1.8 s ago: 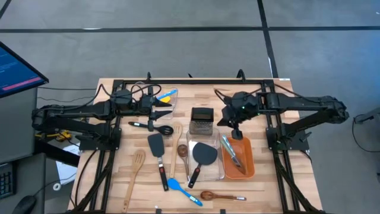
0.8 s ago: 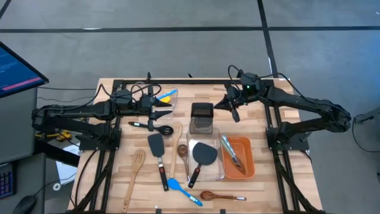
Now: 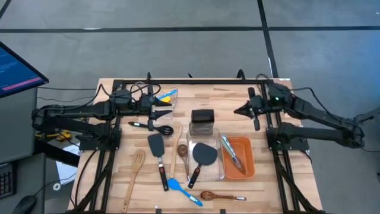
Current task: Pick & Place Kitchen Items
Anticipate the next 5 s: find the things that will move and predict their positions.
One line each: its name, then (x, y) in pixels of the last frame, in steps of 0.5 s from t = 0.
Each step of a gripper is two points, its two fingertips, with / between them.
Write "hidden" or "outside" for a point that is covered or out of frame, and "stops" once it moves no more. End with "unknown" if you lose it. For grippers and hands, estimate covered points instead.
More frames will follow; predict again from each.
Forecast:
robot's left gripper: (172, 106)/(172, 111) (172, 107)/(172, 111) (166, 122)/(166, 125) (162, 131)/(162, 134) (157, 137)/(157, 138) (162, 139)/(162, 139) (164, 142)/(164, 142) (176, 127)/(176, 127) (191, 137)/(191, 137) (180, 153)/(180, 153) (161, 166)/(161, 166)

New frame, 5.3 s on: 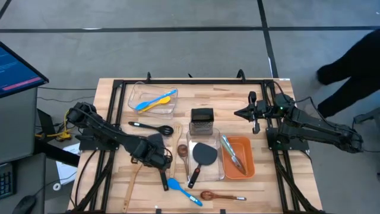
black rectangular spatula: (159, 159) (159, 159) (159, 159) (159, 159) (160, 159) (160, 159) (160, 159) (161, 157) (162, 155) (163, 153) (176, 140)
robot's left gripper: (156, 164)/(156, 164) (152, 164)/(156, 164) (155, 162)/(162, 161) (159, 160)/(165, 160) (160, 159)/(166, 158) (159, 161)/(165, 160) (158, 161)/(163, 161) (159, 162)/(160, 162) (160, 162)/(161, 162) (166, 154)/(167, 154) (178, 148)/(179, 148)

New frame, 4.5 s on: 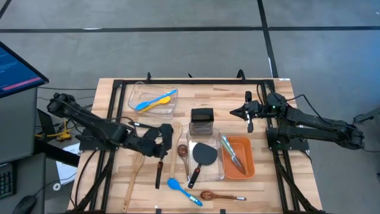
black rectangular spatula: (163, 153) (176, 140) (188, 127) (202, 116) (209, 120) (207, 140) (203, 157) (198, 165) (198, 163) (200, 161) (202, 162)
robot's left gripper: (166, 154)/(167, 154) (178, 148)/(179, 148) (190, 129)/(191, 130) (207, 115)/(207, 116) (215, 120)/(215, 121) (208, 143)/(209, 144) (205, 161)/(206, 161) (196, 167)/(197, 167) (197, 164)/(199, 165) (199, 162)/(200, 162) (199, 162)/(202, 162)

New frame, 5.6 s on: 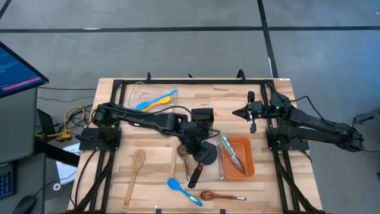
robot's left gripper: (203, 161)/(205, 162) (207, 146)/(207, 146) (192, 136)/(192, 137) (185, 145)/(185, 145) (165, 126)/(165, 126) (151, 128)/(151, 129) (152, 137)/(152, 137) (160, 136)/(160, 136) (169, 132)/(169, 132) stops
robot's right gripper: (232, 112)/(232, 112) (232, 112)/(232, 112) (232, 112)/(232, 112) (232, 112)/(232, 112) (232, 112)/(232, 112) (231, 113)/(231, 113) (227, 113)/(227, 113) (224, 111)/(224, 111) stops

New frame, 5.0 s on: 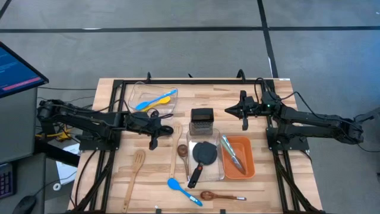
robot's left gripper: (171, 133)/(171, 133) (171, 133)/(171, 133) (169, 130)/(169, 130) (170, 126)/(170, 126) (170, 121)/(170, 121) (170, 113)/(170, 113) (169, 107)/(169, 107) (167, 97)/(167, 97) (161, 90)/(161, 91) (155, 111)/(155, 111) (161, 119)/(161, 119)

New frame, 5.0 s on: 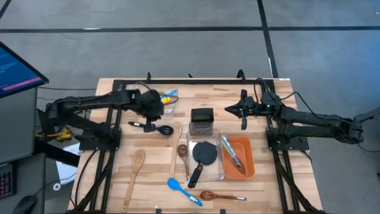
robot's left gripper: (161, 119)/(161, 119) (161, 127)/(161, 127) (154, 129)/(154, 129) (155, 130)/(155, 130) (154, 131)/(154, 131) (156, 126)/(156, 130) (157, 127)/(157, 132) (157, 129)/(157, 134) (157, 132)/(157, 133) (158, 133)/(158, 134) (160, 125)/(160, 126)

